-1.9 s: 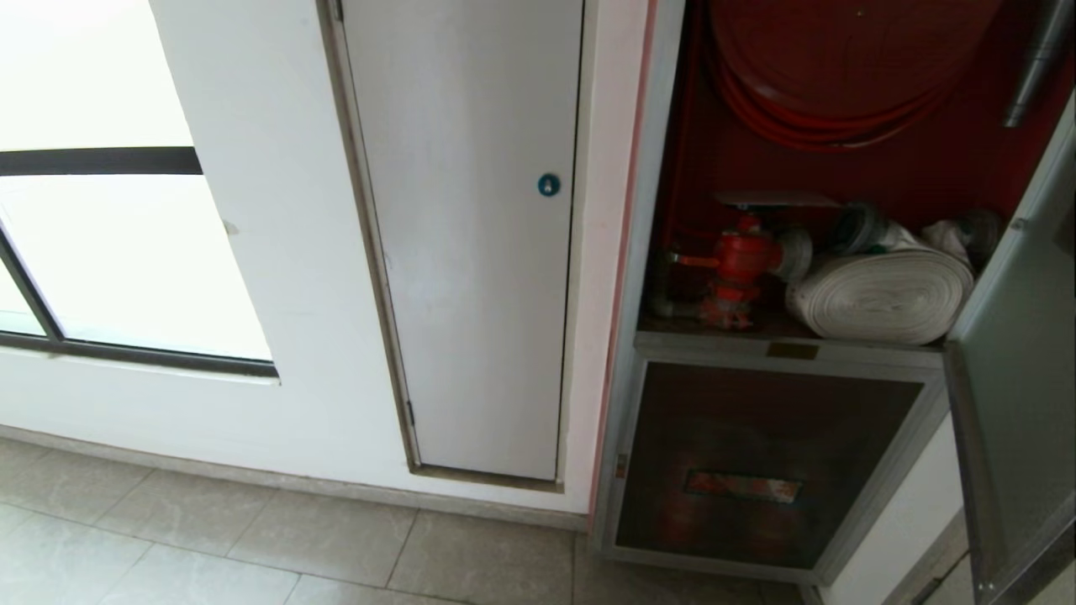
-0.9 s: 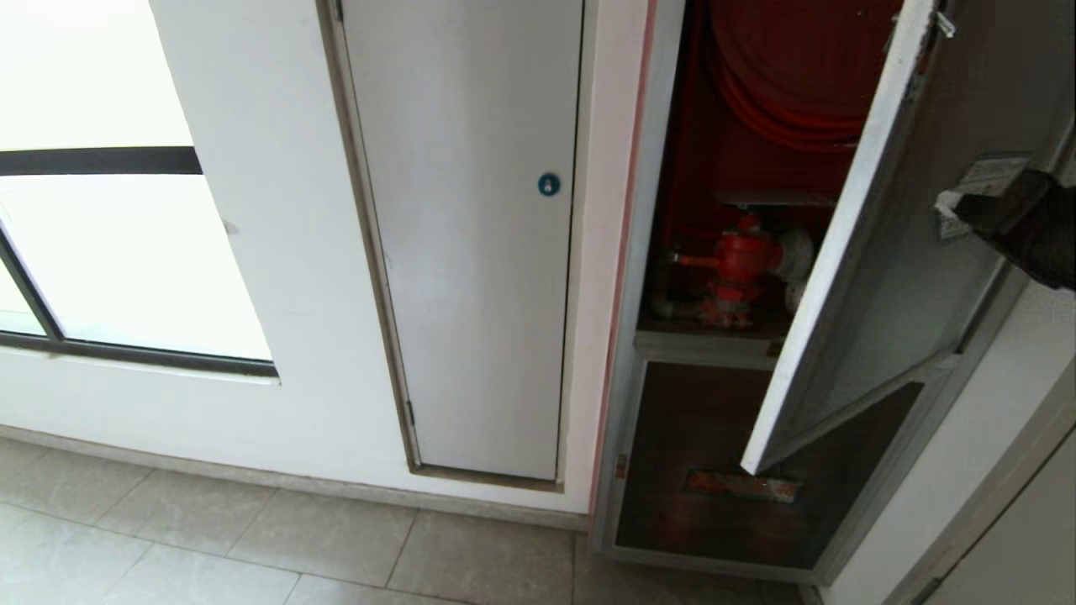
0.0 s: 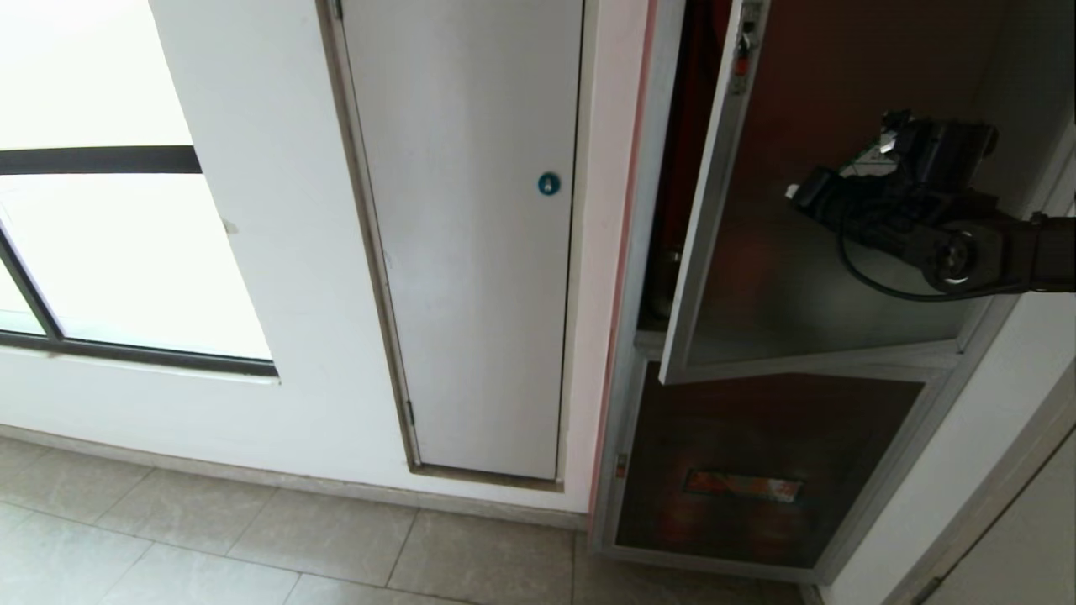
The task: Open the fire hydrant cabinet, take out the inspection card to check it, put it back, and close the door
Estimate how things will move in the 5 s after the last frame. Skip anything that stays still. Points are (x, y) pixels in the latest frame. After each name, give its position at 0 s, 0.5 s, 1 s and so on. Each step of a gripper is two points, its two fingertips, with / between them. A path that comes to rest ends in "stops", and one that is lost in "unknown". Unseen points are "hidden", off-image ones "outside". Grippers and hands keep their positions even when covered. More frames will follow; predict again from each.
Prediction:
black gripper with white tips: (790, 187)/(787, 195) (783, 203)/(782, 212) (794, 213)/(792, 223) (923, 228)/(921, 239) outside outside outside outside outside outside outside

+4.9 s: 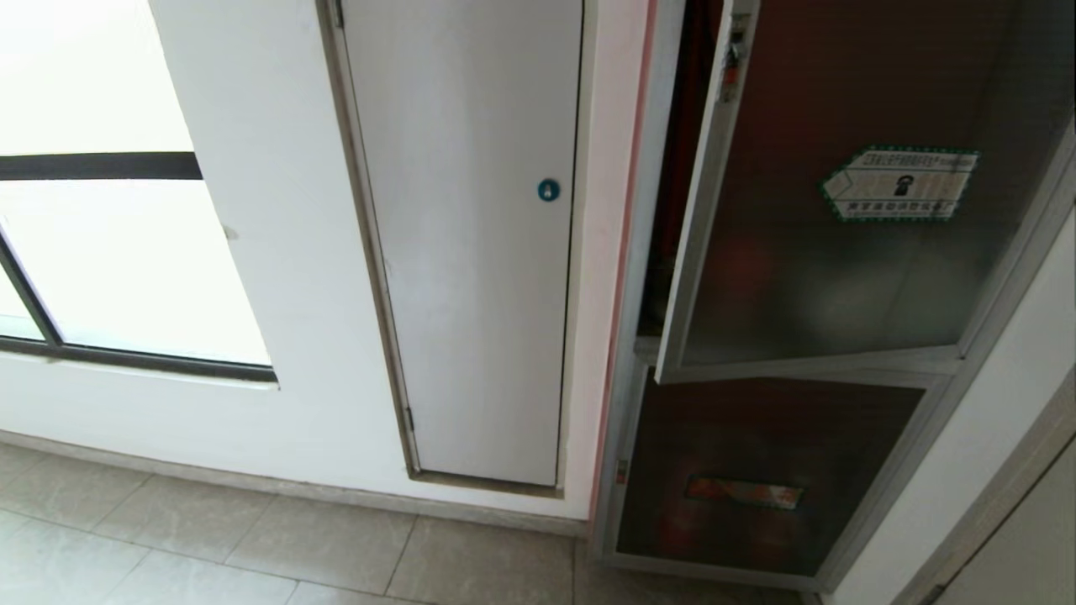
metal-framed glass cabinet door: (869, 173) (913, 197) (957, 234) (986, 300) (1003, 381) (1017, 445) (1017, 445) (1017, 445) (1017, 445) (1017, 445) (1010, 424)

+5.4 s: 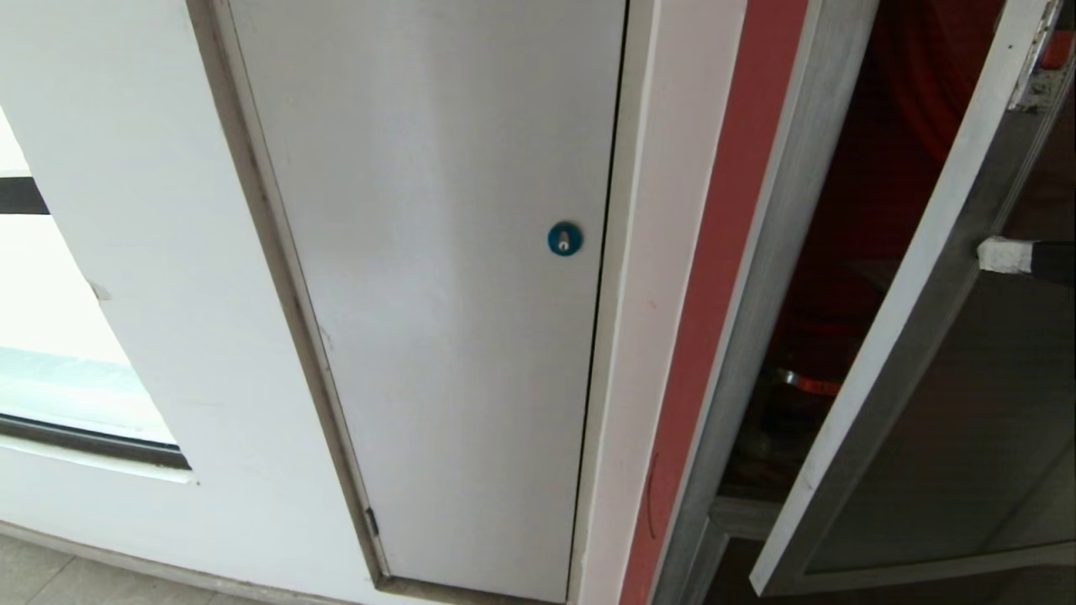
metal-framed glass cabinet door: (989, 361) (968, 329) (948, 297) (932, 283) stops
black gripper with white tips: (984, 247)/(982, 261) (924, 229)/(923, 242) (865, 211)/(864, 223) (845, 203)/(843, 214) (842, 192)/(841, 202) (880, 177)/(878, 188) (923, 151)/(921, 163) outside outside outside outside

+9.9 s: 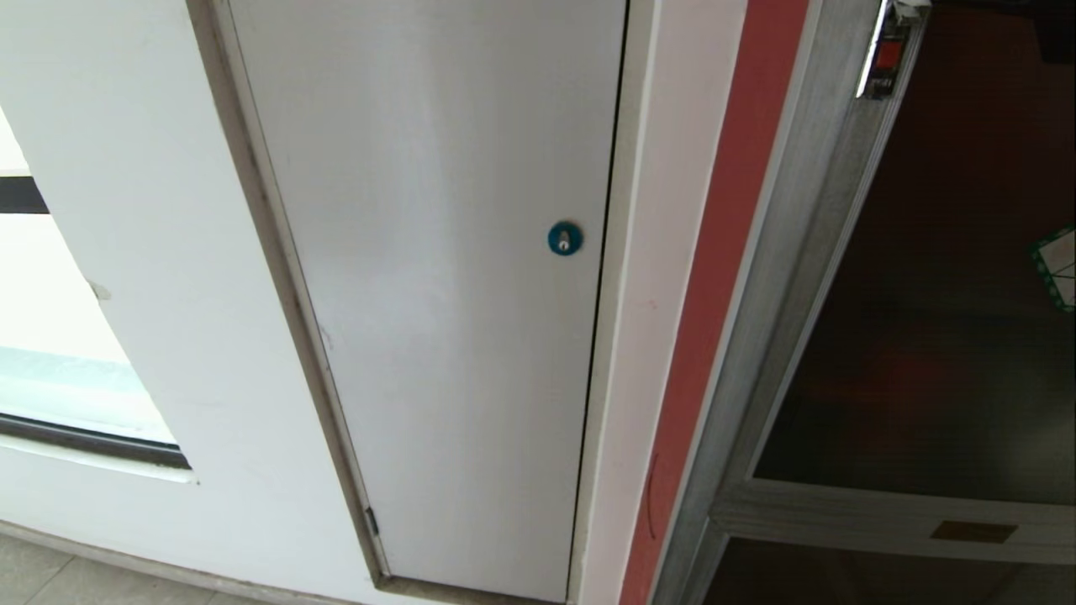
black gripper with white tips: (898, 2)/(896, 10) (894, 7)/(892, 18) (896, 13)/(894, 24) (898, 14)/(896, 26) (892, 17)/(890, 29) (878, 24)/(877, 37) (866, 35)/(864, 48) (863, 40)/(861, 52) outside outside outside

